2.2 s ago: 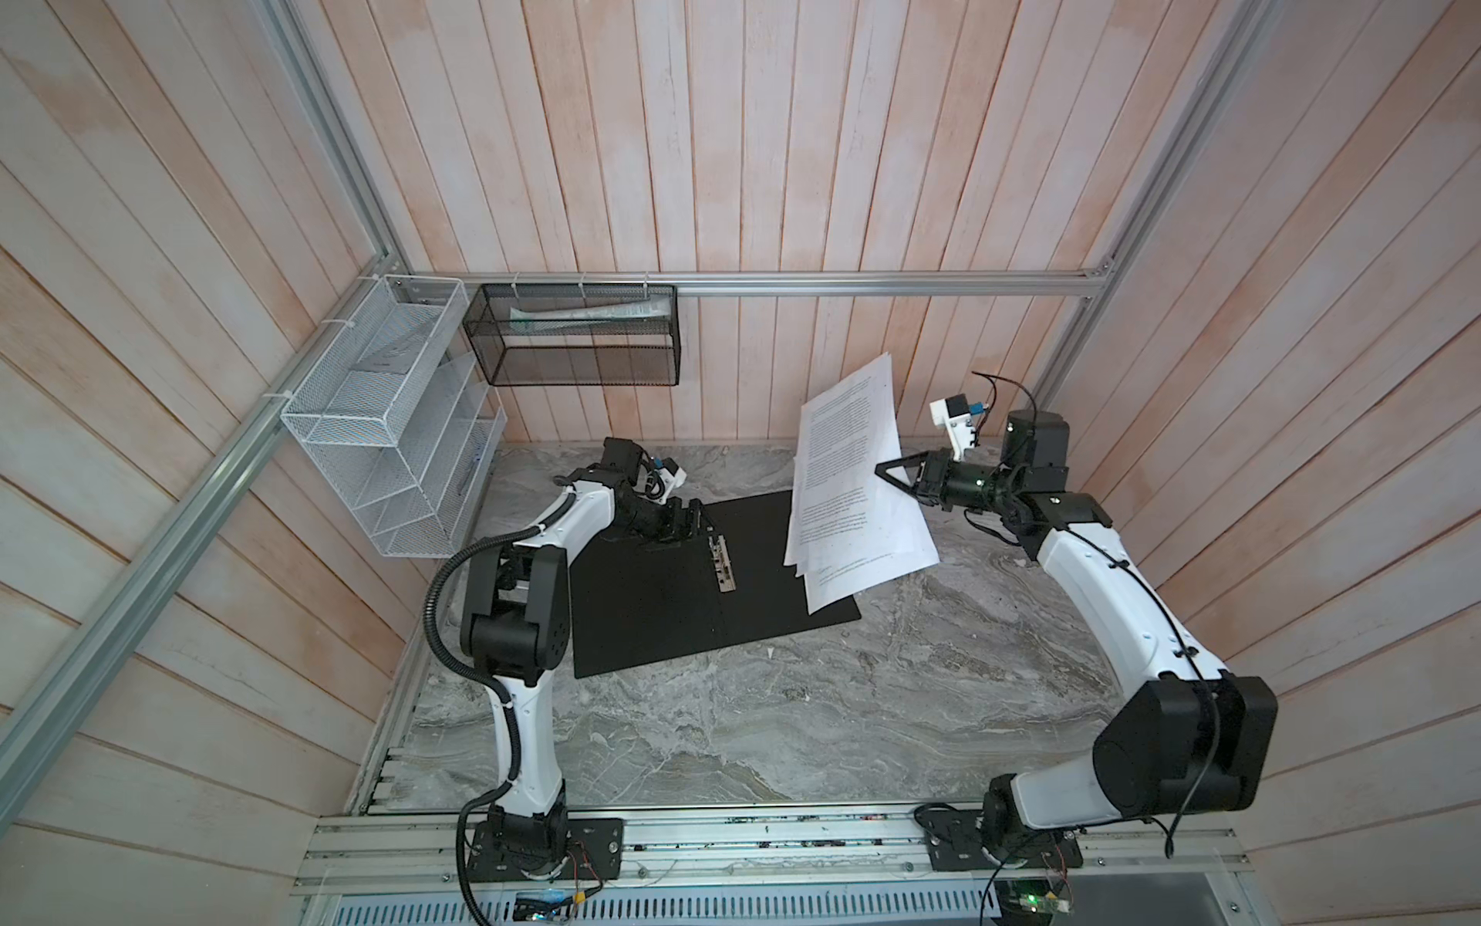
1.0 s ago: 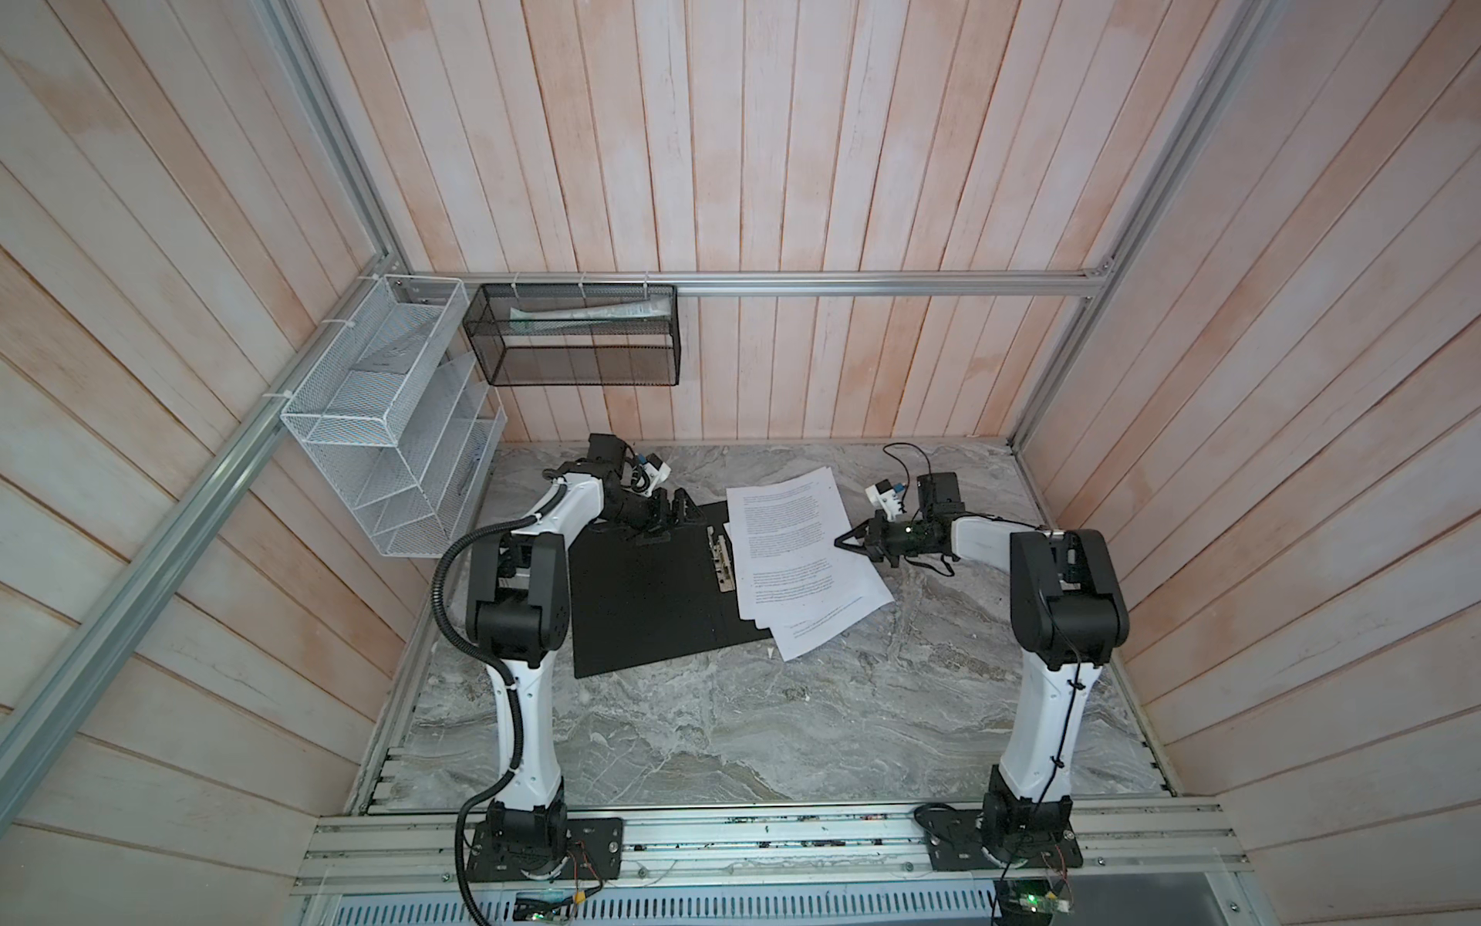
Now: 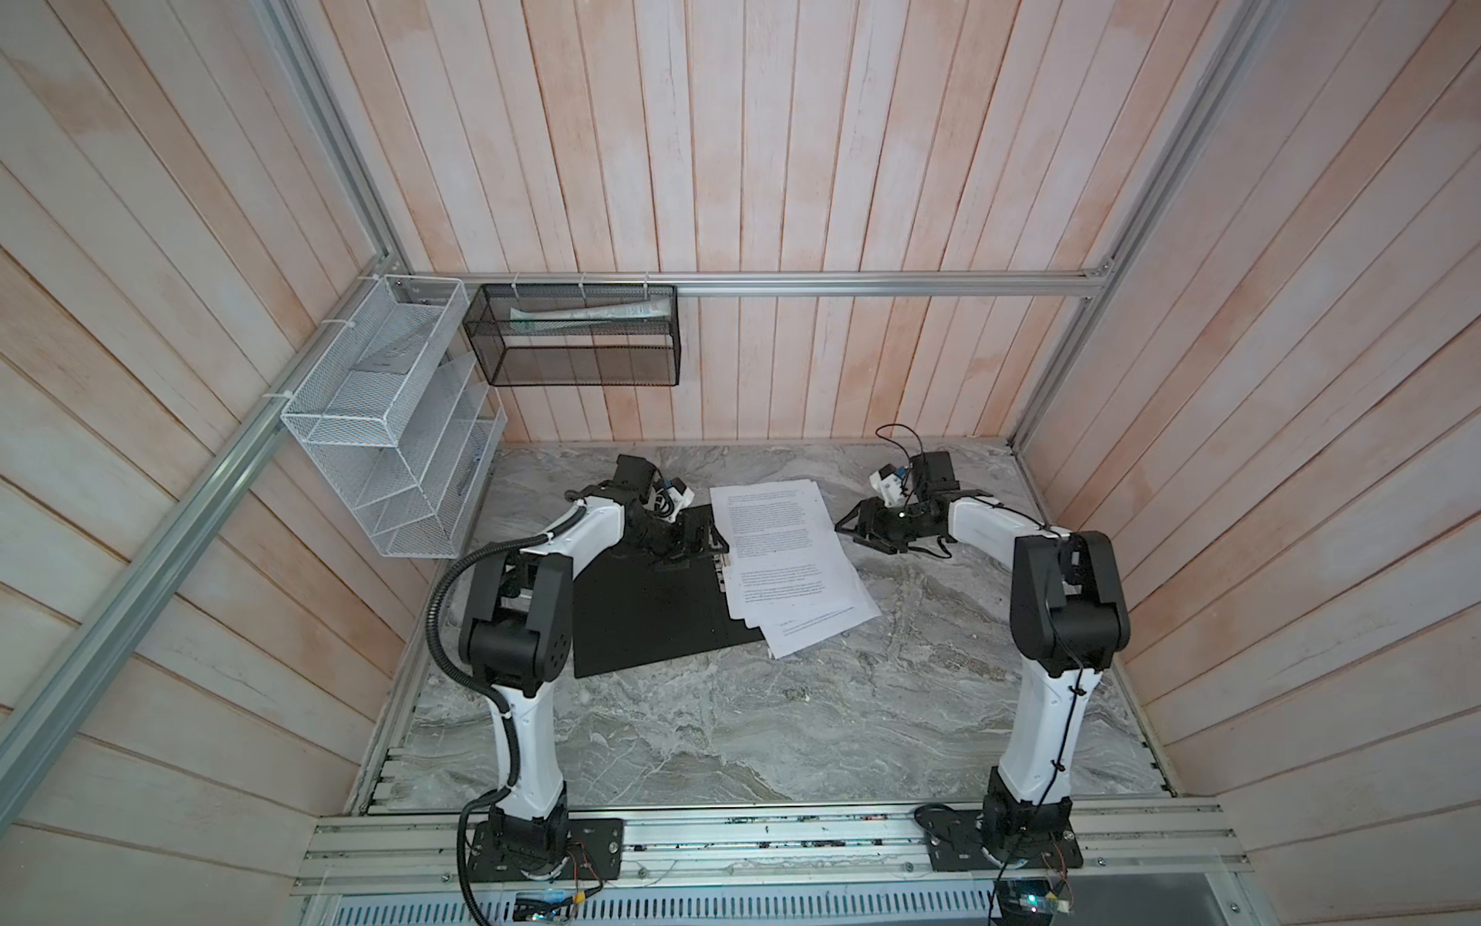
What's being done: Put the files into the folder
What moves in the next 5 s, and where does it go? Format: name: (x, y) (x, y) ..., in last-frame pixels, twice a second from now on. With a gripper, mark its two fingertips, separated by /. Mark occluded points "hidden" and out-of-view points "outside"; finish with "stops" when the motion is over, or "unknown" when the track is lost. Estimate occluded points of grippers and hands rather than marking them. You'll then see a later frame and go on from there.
robot's left gripper: (690, 563)/(727, 549) (715, 583)/(753, 570) (721, 597)/(758, 581) (723, 597)/(760, 580) (722, 597)/(759, 580) (723, 597)/(760, 580) (723, 597)/(760, 580) (723, 597)/(760, 580) (723, 597)/(760, 580) (713, 595)/(749, 576) (708, 526)/(745, 514)
robot's right gripper: (836, 528)/(853, 538) (870, 562)/(887, 575) (867, 579)/(882, 593) (861, 592)/(873, 606) (846, 587)/(858, 601) (836, 599)/(848, 617) (835, 599)/(845, 618) (836, 592)/(843, 610) (837, 599)/(838, 605) (841, 604)/(841, 605) (844, 605)/(850, 615)

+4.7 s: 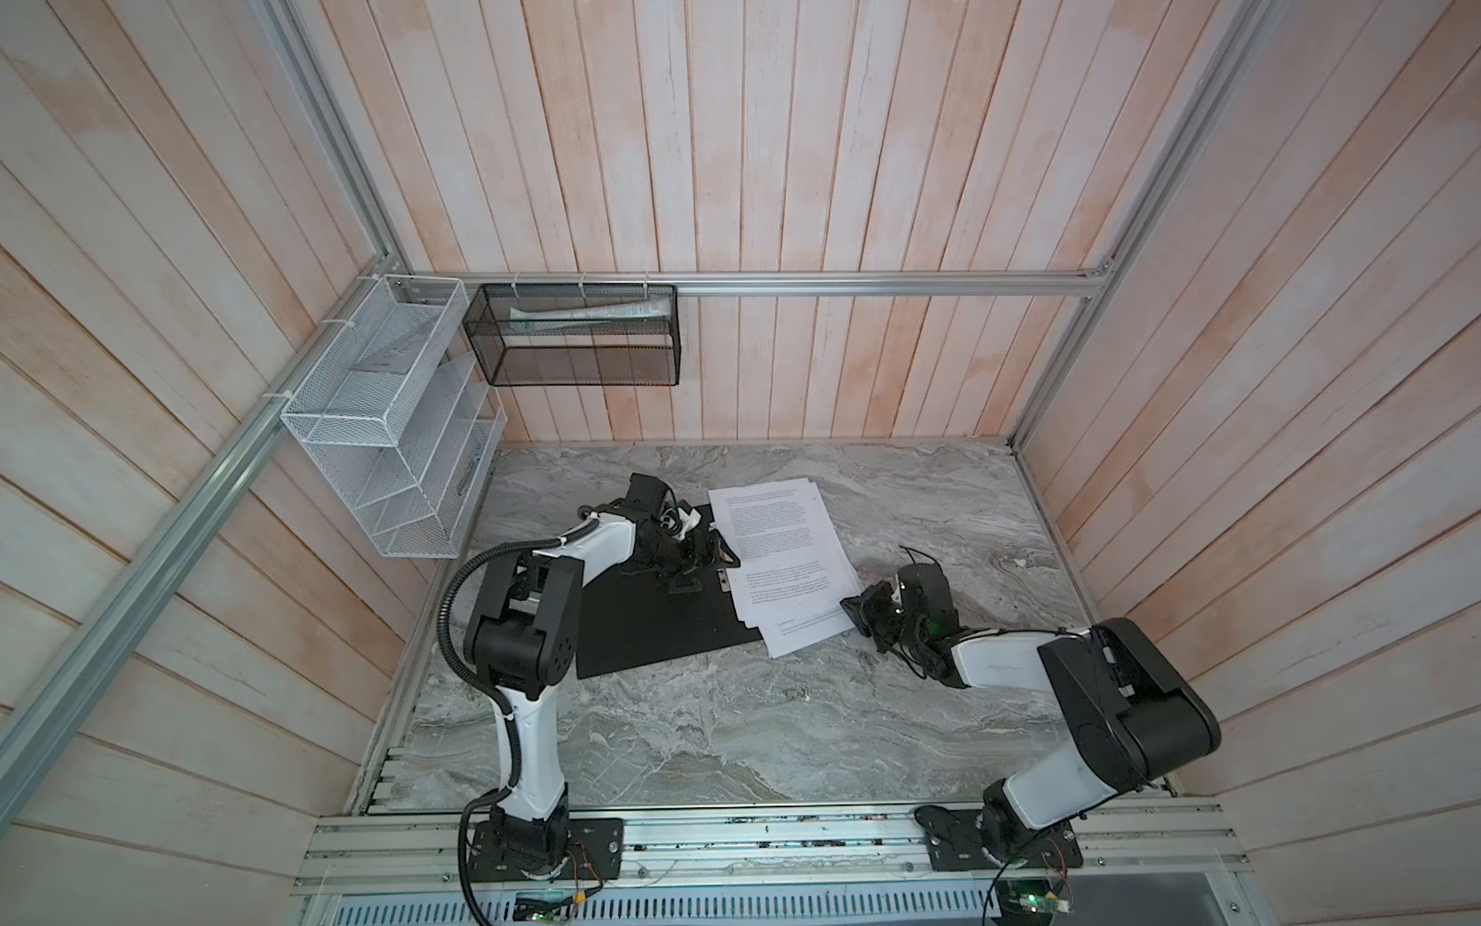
robot's left gripper: (703, 585)/(739, 564) (718, 468)/(755, 465) (725, 485)/(760, 486) (721, 481)/(759, 486) (720, 477)/(758, 486) (718, 484)/(755, 494) (718, 490)/(755, 501) (709, 492)/(748, 503) (676, 518)/(718, 521) (699, 568)/(735, 561) (711, 562)/(744, 554)
robot's right gripper: (844, 602)/(844, 602) (853, 605)/(860, 615) (870, 631)/(874, 634) (848, 654)/(852, 656) (829, 644)/(834, 645) (814, 633)/(819, 634) (808, 628)/(814, 629) (806, 628)/(817, 630) (853, 559)/(861, 563) (858, 560)/(864, 564) (844, 559)/(849, 563)

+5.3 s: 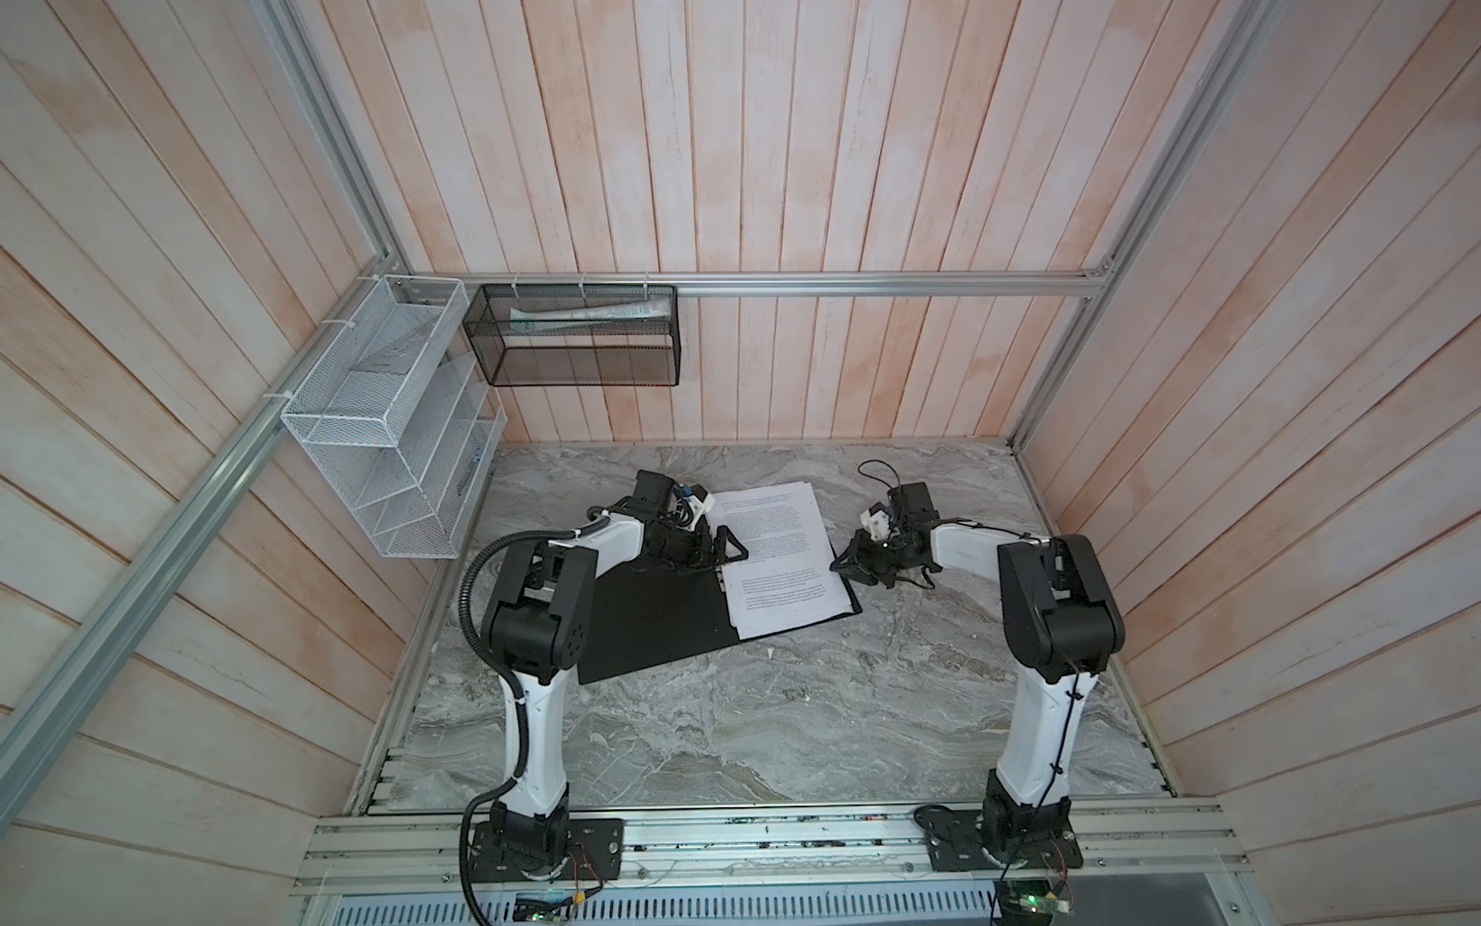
robot's left gripper: (714, 564)/(747, 555) (712, 565)/(747, 556) (715, 574)/(750, 566) (675, 547)/(710, 535) (657, 521)/(692, 511) (653, 527)/(688, 515) (653, 529)/(688, 518) (652, 529)/(687, 518) (652, 526)/(687, 515) (686, 485)/(722, 488) (671, 545)/(710, 545)
robot's right gripper: (832, 567)/(837, 571) (842, 550)/(850, 555) (832, 542)/(838, 545) (763, 593)/(779, 592) (729, 609)/(747, 605) (724, 615)/(739, 609) (728, 618)/(740, 613) (739, 617)/(740, 617) (741, 620)/(741, 620) (741, 574)/(752, 570) (776, 458)/(785, 458)

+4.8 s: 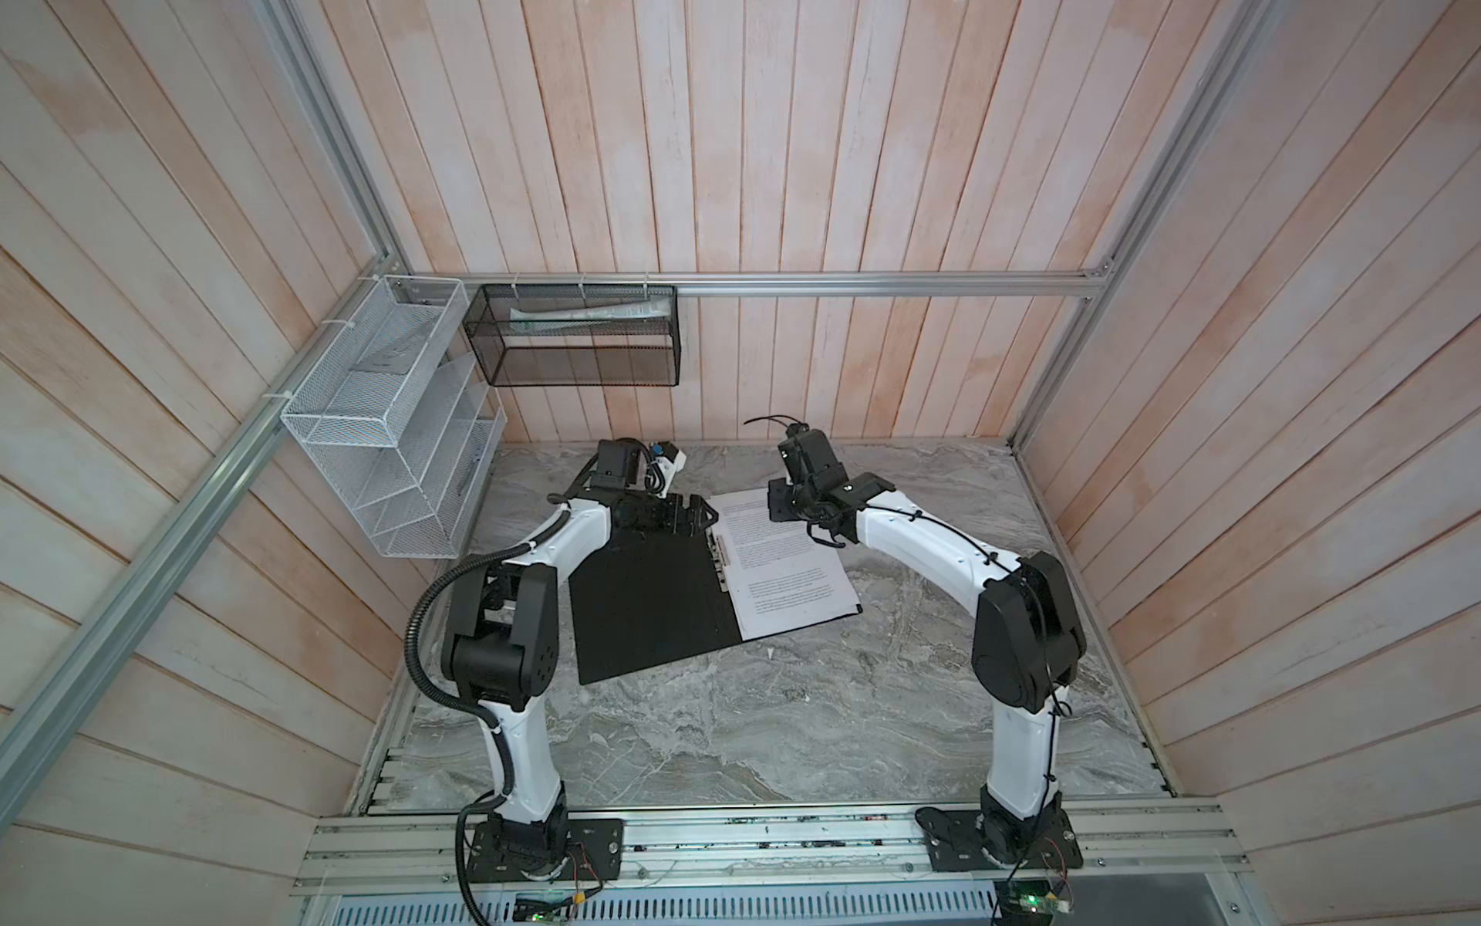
robot's left gripper: (679, 514)/(717, 517) (670, 551)/(709, 551) (688, 544)/(721, 542) (708, 529)/(740, 527) (725, 536)/(757, 535) (708, 525)/(742, 524) (695, 522)/(731, 520) (692, 531)/(728, 526) stops
robot's right gripper: (776, 495)/(786, 494) (757, 452)/(764, 452) (758, 464)/(766, 464) (760, 474)/(768, 474) (764, 473)/(772, 473) (785, 467)/(796, 467) (842, 504)/(853, 510) (829, 527)/(838, 535) (839, 511)/(849, 519) (837, 541)/(847, 548) (819, 545)/(829, 552)

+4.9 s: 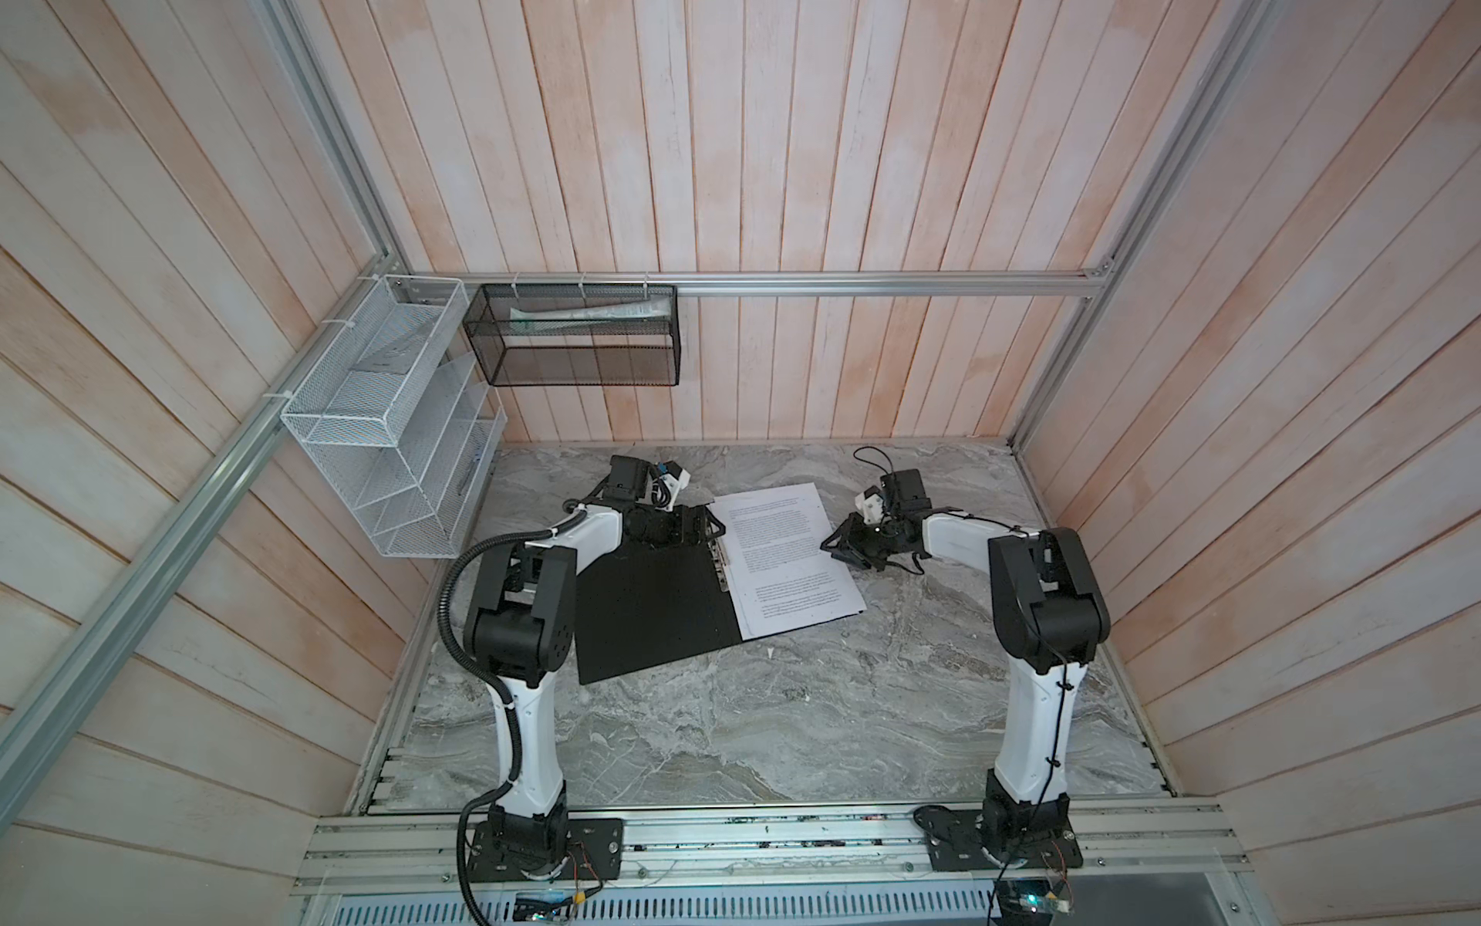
robot's left gripper: (689, 536)/(724, 530) (689, 537)/(724, 530) (698, 555)/(730, 543) (703, 556)/(733, 542) (702, 557)/(733, 543) (699, 559)/(730, 545) (698, 559)/(730, 544) (699, 558)/(730, 542) (698, 554)/(729, 539) (700, 475)/(734, 476) (693, 523)/(729, 521)
robot's right gripper: (822, 546)/(831, 553) (833, 531)/(844, 538) (830, 530)/(840, 537) (811, 537)/(821, 544) (830, 509)/(842, 515) (840, 562)/(851, 569) (832, 620)/(844, 626) (826, 613)/(838, 618) (826, 604)/(838, 609) (840, 538)/(851, 543) (814, 460)/(823, 462)

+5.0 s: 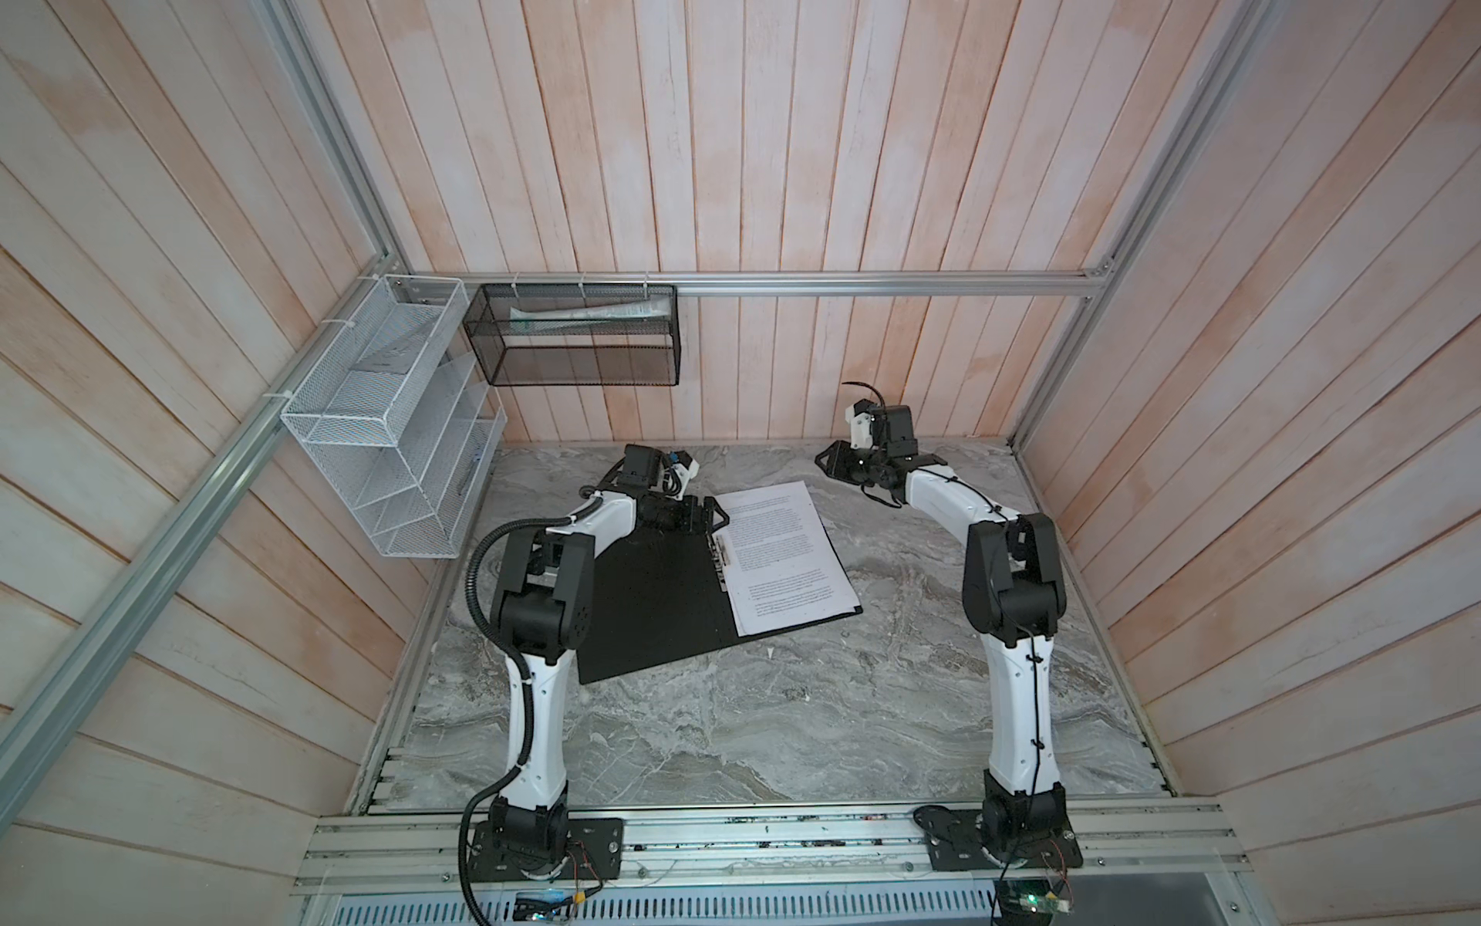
stack of printed white sheets: (778, 558) (778, 558) (778, 558) (783, 563) (796, 579) (805, 597) stops
open black folder: (703, 581) (703, 581) (703, 581) (707, 585) (717, 598) (724, 609) stops
robot's left gripper: (692, 522)/(728, 520) (717, 529)/(750, 528) (714, 537)/(749, 536) (720, 543)/(753, 546) (735, 559)/(766, 565) (721, 556)/(756, 560) (691, 586)/(726, 584) (695, 596)/(727, 590) stops
robot's right gripper: (815, 459)/(824, 462) (815, 464)/(824, 467) (818, 448)/(826, 451) (818, 436)/(827, 439) (817, 440)/(826, 443) (815, 455)/(823, 458) (793, 490)/(802, 493) (780, 501)/(790, 503) (775, 512)/(785, 513) (777, 520)/(787, 519) (787, 499)/(800, 500)

